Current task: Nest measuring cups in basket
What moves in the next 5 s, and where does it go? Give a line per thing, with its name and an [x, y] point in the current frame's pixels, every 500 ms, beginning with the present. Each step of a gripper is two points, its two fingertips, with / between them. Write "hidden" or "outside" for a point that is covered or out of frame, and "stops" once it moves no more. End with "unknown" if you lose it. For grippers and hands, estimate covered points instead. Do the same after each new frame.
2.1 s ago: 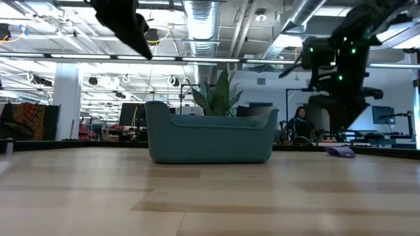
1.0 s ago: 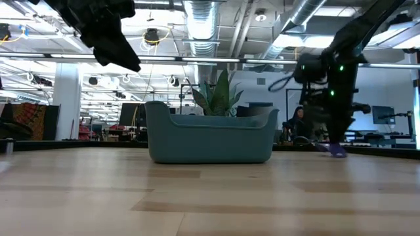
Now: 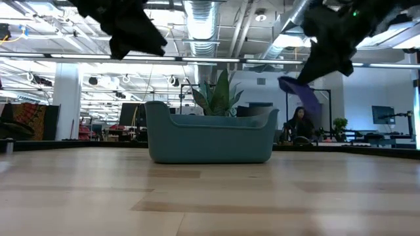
purple measuring cup: [299, 92] [266, 83] [233, 74] [240, 77] [242, 77] [238, 76] [222, 87] [97, 32] hidden hidden hidden
robot's left gripper: [168, 52]/[169, 45] [195, 44]/[197, 37] [232, 41]/[236, 37] [234, 57]/[238, 53] [227, 63]/[232, 61] [225, 64]/[229, 61] [225, 65]/[225, 64] [142, 42]/[143, 39] outside outside outside
robot's right gripper: [297, 84]/[297, 84] [265, 74]/[266, 74] [240, 64]/[240, 64] [238, 62]/[238, 63] [237, 60]/[237, 61] [235, 56]/[235, 57] [233, 53]/[233, 53] [232, 43]/[235, 49] [236, 42]/[239, 49] [235, 39]/[238, 46] [235, 37]/[238, 45]

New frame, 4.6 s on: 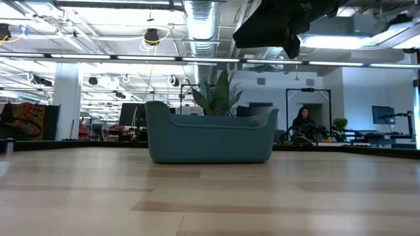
robot's right gripper: [235, 38]/[238, 46] [235, 37]/[238, 45] [235, 37]/[238, 45] [235, 36]/[238, 44] [235, 35]/[238, 43] [236, 36]/[238, 43] [234, 31]/[235, 38] [220, 41]/[221, 51] [212, 41]/[213, 53] [210, 37]/[211, 46] [210, 43]/[211, 51]

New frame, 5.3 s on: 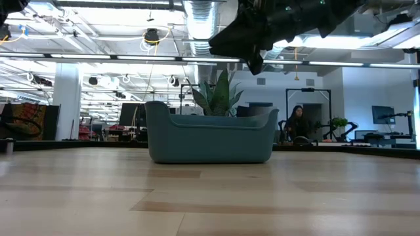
purple measuring cup: hidden hidden hidden hidden hidden [3, 56] [51, 25] [129, 15] [182, 31] [216, 47] [221, 63]
blue measuring cup: hidden hidden hidden hidden hidden [8, 62] [50, 30] [127, 20] [180, 36] [215, 50] [220, 67]
green measuring cup: hidden hidden hidden hidden hidden [11, 68] [51, 36] [126, 25] [179, 39] [214, 53] [218, 69]
yellow measuring cup: hidden hidden hidden hidden hidden [14, 76] [51, 43] [125, 29] [178, 43] [212, 56] [217, 73]
magenta measuring cup: hidden hidden hidden hidden hidden [16, 85] [52, 51] [124, 36] [176, 48] [211, 60] [216, 77]
large red-orange measuring cup: hidden hidden hidden hidden [2, 130] [14, 119] [53, 79] [120, 57] [171, 63] [205, 73] [210, 90]
robot's left gripper: outside outside outside outside outside outside [48, 90]/[53, 73] [112, 49]/[117, 31] [154, 60]/[161, 48] [186, 64]/[195, 52] [193, 86]/[204, 76]
robot's right gripper: [210, 43]/[211, 52] [211, 46]/[212, 54] [212, 48]/[213, 56] [212, 49]/[213, 58] [213, 51]/[214, 60] [219, 54]/[220, 62] [241, 45]/[241, 52] [256, 42]/[257, 49] [273, 46]/[273, 52] [289, 45]/[290, 50] [295, 55]/[295, 59]

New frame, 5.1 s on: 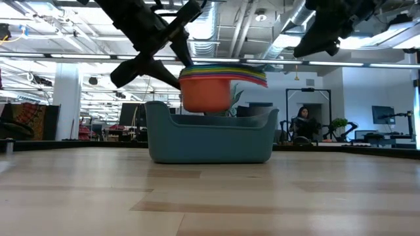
purple measuring cup: [220, 67] [214, 77] [211, 84] [208, 90] [202, 98] [199, 101] [197, 103] [195, 105] [195, 109] [195, 114] [192, 117]
blue measuring cup: [219, 70] [213, 80] [210, 87] [206, 93] [200, 101] [197, 103] [195, 105] [193, 108] [192, 112] [191, 117] [188, 119]
green measuring cup: [218, 73] [211, 83] [209, 90] [205, 96] [198, 103] [195, 106] [193, 108] [191, 110] [190, 115] [188, 119] [186, 121]
yellow measuring cup: [217, 76] [210, 86] [207, 93] [203, 99] [197, 106] [194, 109] [192, 111] [190, 113] [188, 117] [186, 122] [184, 123]
magenta measuring cup: [215, 80] [209, 90] [205, 96] [201, 102] [195, 109] [192, 112] [190, 114] [188, 116] [186, 121] [184, 125] [182, 127]
large red-orange measuring cup: [210, 93] [203, 101] [199, 106] [195, 110] [189, 116] [186, 118] [184, 121] [181, 123] [180, 127] [179, 132] [178, 133]
teal plastic basket: [211, 136] [211, 136] [211, 136] [210, 136] [209, 136] [204, 136] [196, 135] [188, 135] [192, 135] [196, 135] [197, 136]
robot's left gripper: [192, 87]/[203, 77] [185, 93]/[196, 84] [181, 98]/[192, 89] [179, 101]/[190, 93] [171, 106]/[183, 100] [169, 108]/[180, 101] [154, 116]/[166, 111] [167, 112]/[179, 106] [168, 110]/[179, 104] [171, 118]/[183, 112] [169, 120]/[183, 114]

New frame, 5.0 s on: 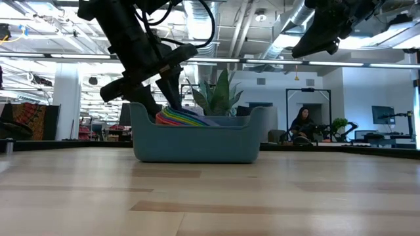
robot's left gripper: [169, 120]/[183, 114] [158, 101]/[178, 91] [147, 63]/[161, 56] [132, 56]/[134, 56] [118, 34]/[118, 34] [103, 38]/[103, 38] [106, 53]/[106, 53] [111, 68]/[111, 68] [116, 70]/[116, 70] stops
robot's right gripper: [293, 53]/[293, 57] [285, 40]/[285, 45] [273, 3]/[272, 11] outside/[298, 0] [314, 30]/[314, 31] [328, 28]/[327, 30] [333, 43]/[332, 44] [329, 54]/[328, 56] [330, 63]/[328, 64] stops

